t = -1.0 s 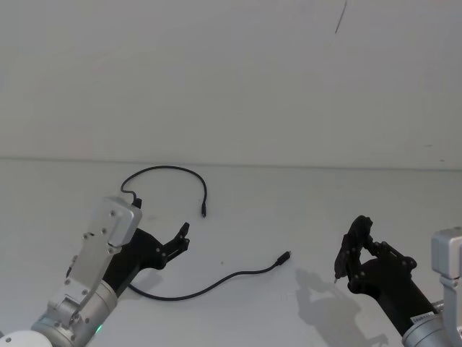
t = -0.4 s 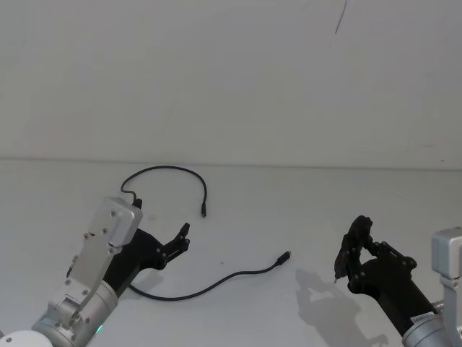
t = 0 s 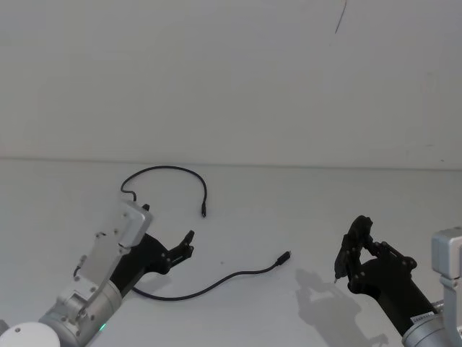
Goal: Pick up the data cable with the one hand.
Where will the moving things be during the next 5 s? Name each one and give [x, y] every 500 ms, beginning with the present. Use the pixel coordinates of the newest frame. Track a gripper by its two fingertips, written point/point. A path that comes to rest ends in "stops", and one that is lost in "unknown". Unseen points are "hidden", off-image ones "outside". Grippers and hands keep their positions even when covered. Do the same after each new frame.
black data cable: [176, 237] [176, 237] [176, 237] [176, 237] [176, 237] [175, 236] [174, 233] [172, 231] [164, 234] [162, 241] [166, 244]
black test pen: [351, 246] [351, 246] [351, 246] [351, 246] [351, 246] [351, 246] [351, 246] [351, 246] [351, 246] [349, 245] [341, 240]
left gripper: [147, 205]/[192, 231] [175, 231]/[216, 262] [196, 245]/[235, 278] [207, 249]/[243, 281] [219, 255]/[248, 280] [227, 257]/[247, 275] [230, 256]/[242, 267] [230, 256]/[234, 261] [217, 260]/[221, 266] [216, 274]/[218, 280] [221, 279]/[224, 285]
right gripper: [346, 238]/[359, 232] [346, 238]/[359, 232] [346, 238]/[359, 232] [346, 238]/[359, 232] [346, 238]/[359, 232] [346, 238]/[359, 232] [346, 238]/[359, 232] [346, 238]/[359, 232] [346, 238]/[359, 232] [345, 237]/[357, 231] [338, 231]/[350, 226]

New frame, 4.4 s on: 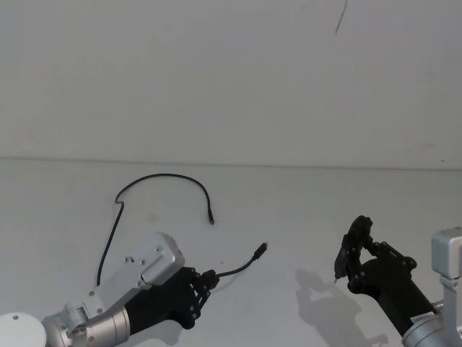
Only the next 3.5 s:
black data cable: [162, 241] [166, 244] [169, 247] [173, 250] stops
black test pen: [351, 246] [343, 241] [335, 236] [327, 231] [324, 229] [320, 226] [316, 226] [311, 229]
left gripper: [214, 273]/[217, 279] [220, 278]/[223, 284] [226, 283]/[229, 289] [232, 288]/[235, 294] stops
right gripper: [346, 238]/[359, 232] [339, 233]/[352, 227] [332, 227]/[345, 222] [325, 222]/[338, 217] [321, 220]/[334, 214] [318, 217]/[331, 212] [313, 217]/[326, 212] [308, 219]/[321, 214]

